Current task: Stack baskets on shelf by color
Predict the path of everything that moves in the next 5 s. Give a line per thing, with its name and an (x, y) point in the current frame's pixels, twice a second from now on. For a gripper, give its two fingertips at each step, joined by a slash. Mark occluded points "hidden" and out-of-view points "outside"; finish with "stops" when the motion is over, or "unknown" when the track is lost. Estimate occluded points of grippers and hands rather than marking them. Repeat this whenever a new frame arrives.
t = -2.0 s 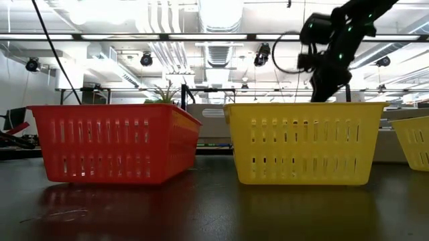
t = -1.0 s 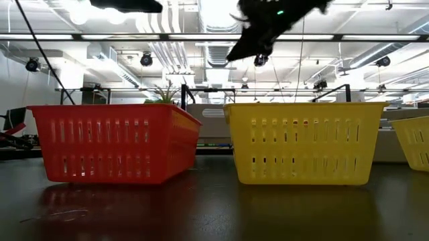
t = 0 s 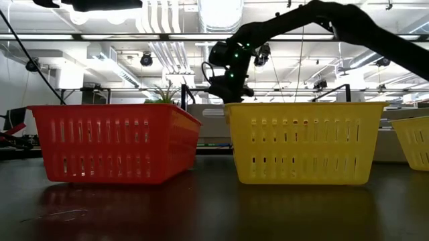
yellow slotted plastic basket: (305, 143) (305, 143) (305, 143) (305, 143) (305, 143) (305, 143) (305, 143) (305, 143) (305, 143) (299, 113) (289, 64)
left black gripper: (141, 5)/(139, 1) (141, 6)/(139, 1) outside outside outside (125, 11)/(138, 16) (123, 7)/(137, 12) (123, 2)/(138, 6) outside outside outside
right black gripper: (229, 117)/(231, 118) (227, 112)/(229, 114) (215, 64)/(218, 67) (223, 34)/(230, 39) (260, 33)/(277, 40) (299, 16)/(319, 29) (300, 22)/(330, 29) (297, 29)/(335, 29) (291, 44)/(313, 47) outside outside

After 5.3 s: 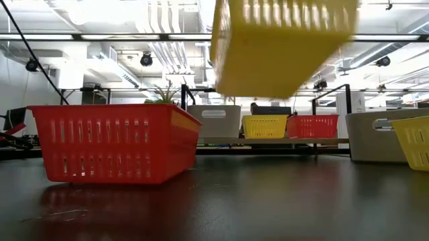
yellow slotted plastic basket: (283, 35) (268, 46) (254, 57) (255, 77) (264, 98) (264, 105) (265, 114) (266, 123) stops
left black gripper: outside outside outside outside outside outside outside (119, 1)/(125, 4) (122, 29)/(127, 30) (128, 67)/(133, 66) (97, 85)/(101, 84)
right black gripper: outside outside (243, 52)/(245, 54) (250, 69)/(252, 71) (259, 93)/(261, 94) (259, 101)/(261, 103) (261, 95)/(263, 97) (262, 86)/(265, 88) (262, 79)/(266, 82) (261, 70)/(265, 74) (269, 52)/(272, 55)

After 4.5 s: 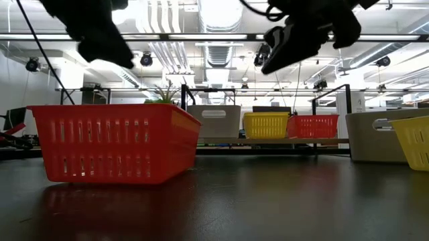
gray plastic bin with handles: hidden hidden hidden hidden hidden hidden hidden hidden (129, 36) (180, 23) (224, 33)
left black gripper: (128, 67)/(133, 66) (97, 85)/(101, 84) (70, 77)/(80, 81) (88, 103)/(95, 101) (72, 119)/(79, 118) (59, 133)/(78, 131) (67, 135)/(74, 135) (83, 89)/(87, 89) (117, 18)/(121, 17) (165, 8)/(170, 6) (206, 16)/(211, 14)
right black gripper: (261, 70)/(265, 74) (269, 52)/(272, 55) (279, 19)/(298, 33) (277, 41)/(295, 47) (280, 34)/(296, 44) (278, 31)/(295, 38) (276, 28)/(292, 35) (276, 28)/(293, 36) (281, 36)/(298, 43) (290, 50)/(304, 54) (303, 54)/(315, 59)

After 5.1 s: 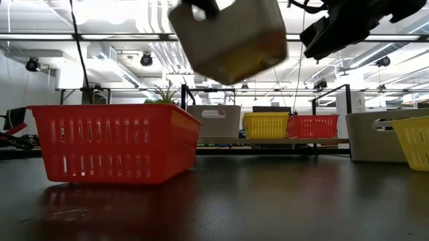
red slotted plastic basket: (115, 143) (184, 114) (193, 115) (151, 131) (123, 141) stops
gray plastic bin with handles: (229, 35) (256, 93) (251, 98) (244, 102) (240, 131) (239, 133) (241, 133) (247, 134) (249, 135) (247, 135) (242, 135)
left black gripper: (211, 18)/(217, 15) (215, 90)/(220, 88) (216, 83)/(222, 79) (211, 53)/(220, 52) (198, 53)/(210, 55) (183, 69)/(195, 70) (184, 89)/(190, 88) (180, 83)/(186, 81) (175, 79)/(180, 77) (180, 92)/(185, 90) (187, 87)/(191, 84)
right black gripper: (305, 54)/(317, 59) (308, 37)/(323, 56) (308, 37)/(324, 58) (308, 37)/(324, 58) (308, 37)/(324, 58) (307, 36)/(324, 58) (307, 35)/(322, 57) (302, 50)/(327, 59) (303, 87)/(322, 87) (308, 96)/(318, 104) (309, 76)/(327, 92)

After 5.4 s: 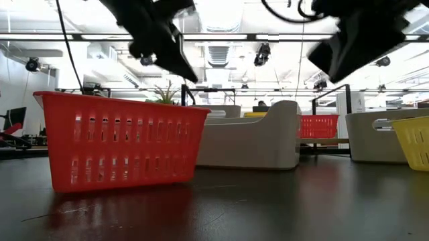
gray plastic bin with handles: (238, 136) (251, 134) (263, 133) (266, 102) (248, 42) (229, 33) (221, 70) (215, 86) (214, 87) (214, 91) (214, 94)
right black gripper: (310, 58)/(334, 82) (306, 82)/(322, 99) (302, 105)/(311, 115) (289, 76)/(293, 81) (273, 11)/(276, 16) outside (219, 56)/(221, 59) (212, 74)/(214, 77) (210, 76)/(212, 78) (210, 80)/(212, 83) (210, 84)/(212, 86)

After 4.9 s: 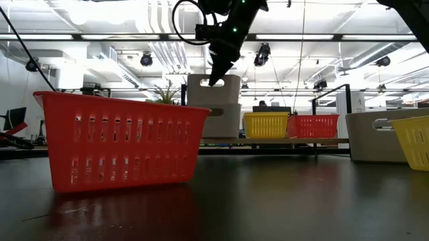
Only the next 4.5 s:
gray plastic bin with handles: (214, 94) (214, 97) (214, 111) stops
right black gripper: (209, 84)/(211, 86) (212, 84)/(214, 86) (212, 67)/(215, 70) (218, 95)/(220, 98) (222, 111)/(225, 113) (227, 86)/(231, 88) (210, 17)/(214, 20) (163, 6)/(207, 12) (142, 106)/(155, 114) (128, 126)/(136, 133)

